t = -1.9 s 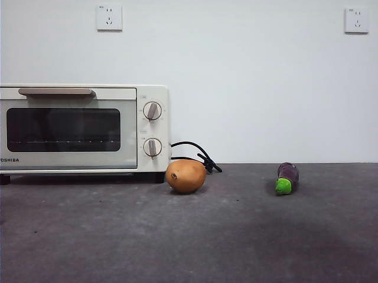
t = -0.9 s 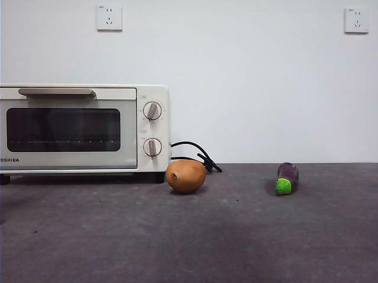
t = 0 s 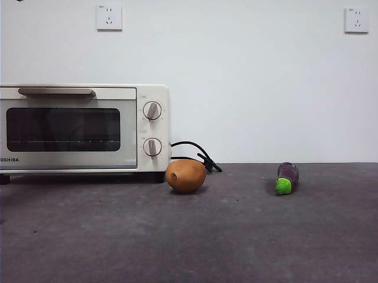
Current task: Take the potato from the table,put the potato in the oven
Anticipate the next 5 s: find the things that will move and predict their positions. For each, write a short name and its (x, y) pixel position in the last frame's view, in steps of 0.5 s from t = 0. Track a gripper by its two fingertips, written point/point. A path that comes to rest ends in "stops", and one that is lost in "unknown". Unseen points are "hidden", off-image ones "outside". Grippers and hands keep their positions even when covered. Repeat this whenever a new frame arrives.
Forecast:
oven door with glass window: (68, 128) (68, 128) (68, 128) (68, 128) (68, 128) (66, 128) (65, 130) (62, 142) (61, 156) (61, 171) (61, 173)
left gripper: (19, 1)/(21, 0) (39, 41)/(41, 40) (44, 74)/(46, 73) (41, 85)/(44, 84) (39, 88)/(42, 87) (33, 93)/(36, 93) (42, 102)/(46, 101) (30, 132)/(34, 131) (17, 165)/(22, 164) (29, 168)/(33, 167) (31, 33)/(35, 32)

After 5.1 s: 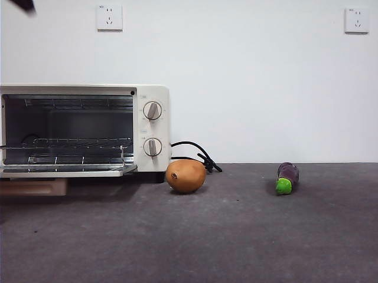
brown potato: (185, 176) (185, 176) (185, 176) (185, 176) (185, 176) (184, 175) (171, 107) (59, 53) (66, 93) (90, 120) (92, 128)
right gripper: outside (160, 25)/(220, 67) (153, 117)/(210, 137) (156, 152)/(206, 165) (163, 159)/(209, 172) (168, 171)/(201, 180) (154, 97)/(191, 109) (36, 45)/(82, 62) (46, 89)/(87, 99) (72, 118)/(107, 124) (75, 128)/(109, 131)

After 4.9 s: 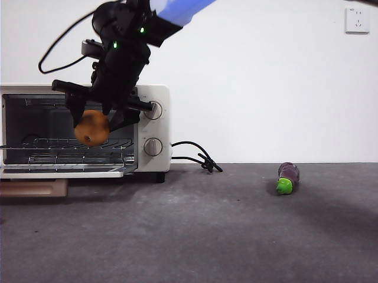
brown potato: (92, 128) (93, 126) (97, 127) (100, 131) stops
right gripper: (75, 128)/(109, 131) (77, 126)/(110, 129) (75, 124)/(114, 129) (67, 116)/(116, 122) (64, 93)/(119, 95) (69, 73)/(126, 75) outside outside outside outside outside

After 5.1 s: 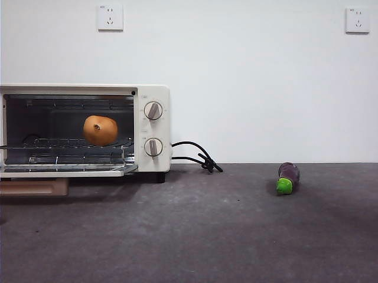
brown potato: (100, 131) (100, 131) (103, 124) (104, 123) (106, 124) (110, 128) stops
oven door with glass window: (61, 173) (61, 172) (63, 150) (64, 137) (66, 130) (68, 128) stops
left gripper: outside outside outside outside outside (14, 100)/(17, 99) (53, 41)/(56, 38) outside outside outside outside

